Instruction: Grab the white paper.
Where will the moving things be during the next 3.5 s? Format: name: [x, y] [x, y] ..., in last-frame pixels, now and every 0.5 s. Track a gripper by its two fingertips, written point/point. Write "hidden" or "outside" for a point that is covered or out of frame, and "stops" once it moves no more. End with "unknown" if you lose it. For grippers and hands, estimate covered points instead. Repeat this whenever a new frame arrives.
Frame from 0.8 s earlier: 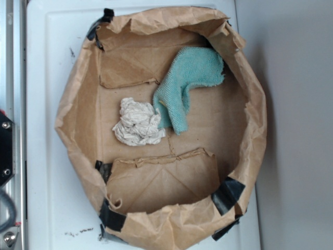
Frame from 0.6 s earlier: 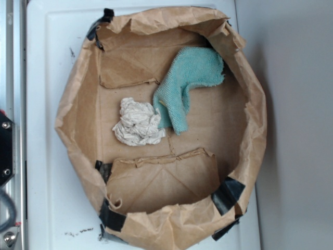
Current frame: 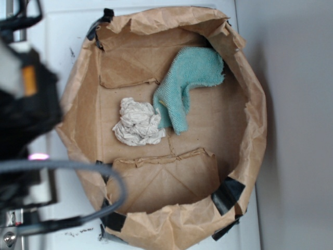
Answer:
crumpled white paper: [138, 123] [138, 123] [138, 123] [138, 123] [141, 126] [145, 133] [144, 136] [138, 127]
black robot gripper: [55, 122]/[3, 130] [152, 105]/[90, 110] [156, 110]/[101, 110] [161, 114]/[111, 111] [165, 122]/[121, 115] [167, 131]/[128, 121] [162, 130]/[127, 124] [148, 108]/[117, 107]

